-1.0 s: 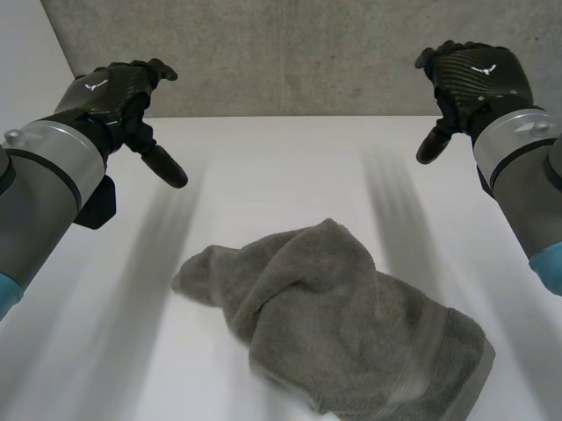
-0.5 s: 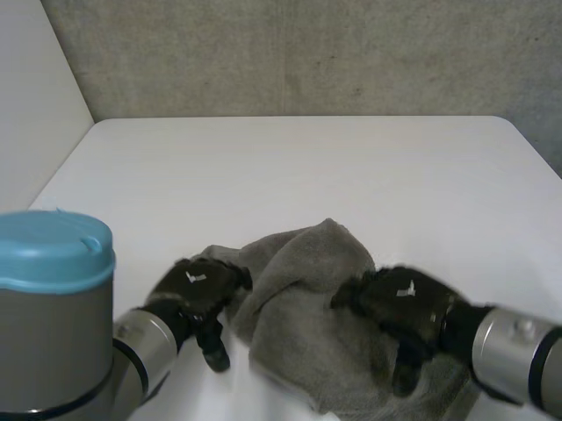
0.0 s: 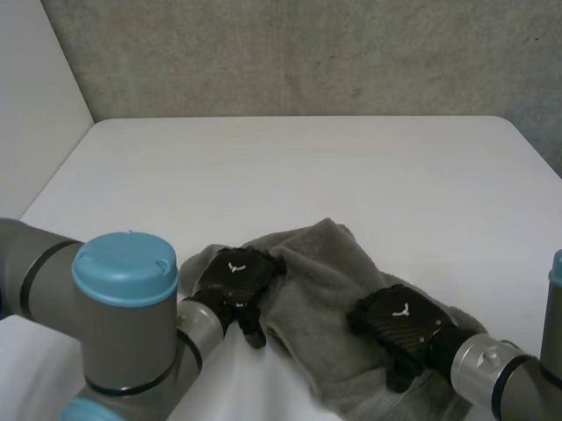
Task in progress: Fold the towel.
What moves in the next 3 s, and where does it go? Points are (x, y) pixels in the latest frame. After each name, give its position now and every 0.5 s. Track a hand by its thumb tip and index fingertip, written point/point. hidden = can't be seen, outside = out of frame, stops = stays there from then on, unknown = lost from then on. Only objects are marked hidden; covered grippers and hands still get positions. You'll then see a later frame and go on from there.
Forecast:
gray towel: (344, 318) (360, 265) (355, 263) (354, 267) (352, 264) (348, 258) (343, 251)
left robot hand: (258, 343)/(282, 272) (275, 274)/(286, 247) (247, 273)/(256, 214) (267, 307)/(279, 221) (284, 319)/(291, 243) (247, 278)/(253, 224) (209, 236)/(214, 205)
right robot hand: (395, 387)/(353, 326) (430, 248)/(409, 221) (440, 243)/(418, 203) (438, 272)/(411, 209) (434, 274)/(410, 237) (438, 244)/(418, 215) (441, 215)/(427, 193)

